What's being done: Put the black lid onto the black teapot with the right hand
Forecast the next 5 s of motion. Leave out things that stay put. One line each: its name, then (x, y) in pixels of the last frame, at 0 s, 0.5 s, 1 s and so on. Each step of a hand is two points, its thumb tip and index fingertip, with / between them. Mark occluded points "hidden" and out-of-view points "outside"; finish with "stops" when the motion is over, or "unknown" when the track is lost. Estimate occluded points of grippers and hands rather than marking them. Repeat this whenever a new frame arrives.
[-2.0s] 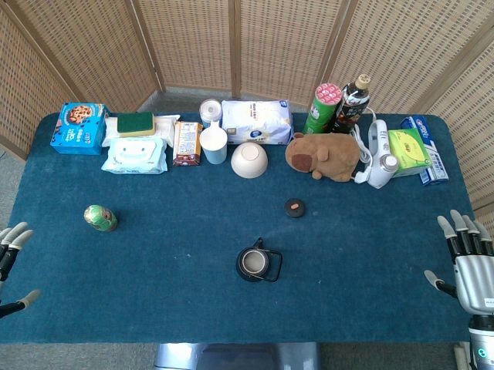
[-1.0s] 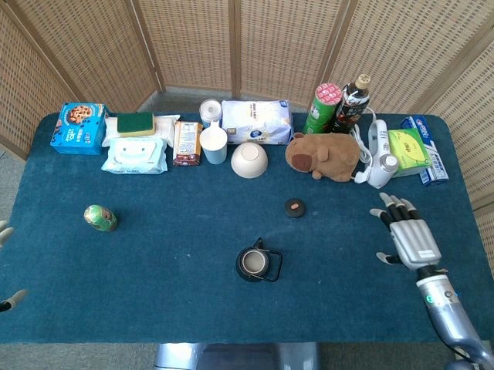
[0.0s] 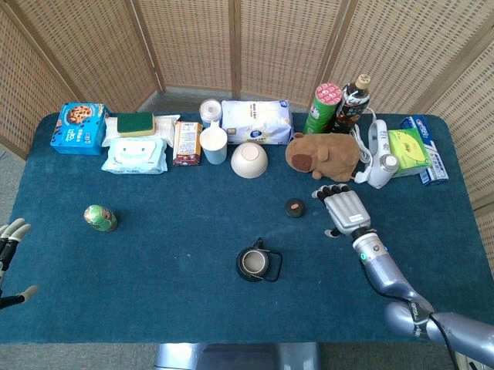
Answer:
black teapot lid: (295, 207) (295, 207) (295, 207) (295, 207) (295, 207) (295, 207) (295, 208) (294, 210) (285, 213) (269, 232) (256, 243)
right robot hand: (325, 232)/(313, 196) (316, 230)/(307, 194) (305, 228)/(299, 193) (299, 226)/(294, 193) (297, 224)/(293, 193) (295, 223)/(291, 194) (295, 223)/(293, 196) (294, 222)/(291, 198) (288, 227)/(282, 201) (275, 246)/(264, 219) (265, 258)/(249, 231)

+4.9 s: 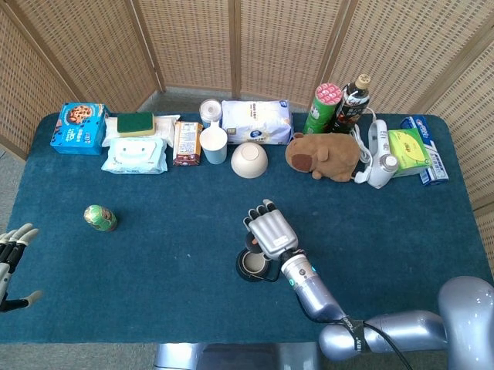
black teapot lid: (256, 242) (256, 249) (257, 257) (256, 261) stops
right robot hand: (266, 257)/(249, 230) (265, 264)/(249, 237) (264, 271)/(250, 244) (263, 274)/(249, 248) (263, 273)/(249, 247) (263, 271)/(249, 245) (260, 264)/(247, 236) (263, 258)/(250, 232) (263, 253)/(251, 227) (261, 251)/(249, 225) (270, 243)/(256, 212)

